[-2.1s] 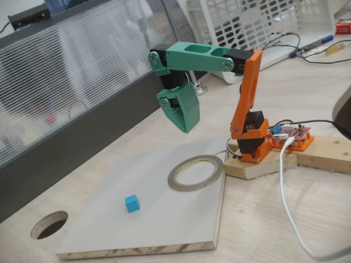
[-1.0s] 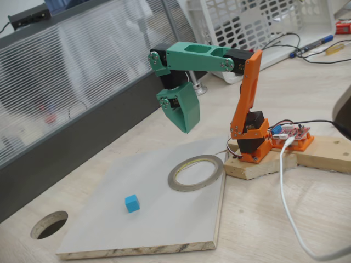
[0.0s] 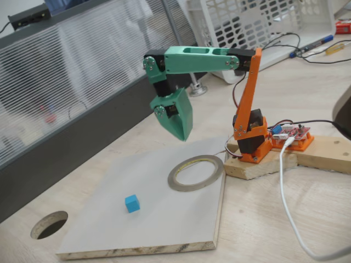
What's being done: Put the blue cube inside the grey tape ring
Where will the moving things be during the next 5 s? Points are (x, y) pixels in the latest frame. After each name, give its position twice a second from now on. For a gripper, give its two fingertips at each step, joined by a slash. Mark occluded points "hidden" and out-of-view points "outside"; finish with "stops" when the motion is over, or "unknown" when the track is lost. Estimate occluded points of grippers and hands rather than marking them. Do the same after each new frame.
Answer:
gripper: (191, 145)/(191, 145) (192, 154)/(192, 153) (192, 161)/(192, 160) (162, 175)/(162, 175) (150, 189)/(151, 188) (152, 196)/(152, 192) (149, 190)/(155, 163) (153, 196)/(158, 166) (151, 211)/(157, 180) (153, 216)/(157, 192) (153, 219)/(155, 208)

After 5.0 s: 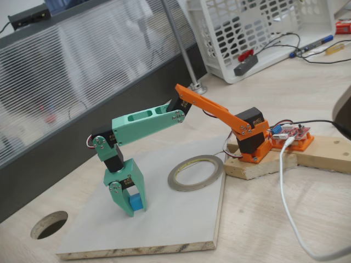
blue cube: (135, 202) (135, 200) (138, 188) (140, 177) (144, 164) (166, 153) (188, 146) (187, 141) (186, 142) (184, 149) (188, 157)
gripper: (153, 219)/(155, 208) (148, 215)/(150, 204) (148, 215)/(150, 204) (144, 198)/(147, 189) (155, 179)/(160, 170) (177, 167)/(183, 158) (202, 158)/(207, 149) (200, 154)/(206, 146) (200, 154)/(206, 146) (192, 162)/(199, 154) (201, 171)/(206, 162)

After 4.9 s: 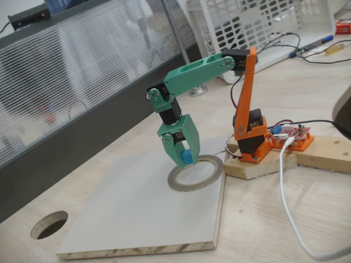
blue cube: (188, 157) (188, 158) (189, 159) (196, 165) stops
gripper: (199, 170)/(204, 161) (202, 171)/(206, 162) (202, 171)/(206, 162) (202, 171)/(210, 156) (205, 166)/(214, 147) (191, 143)/(202, 126) (189, 143)/(200, 126) (177, 136)/(178, 136) stops

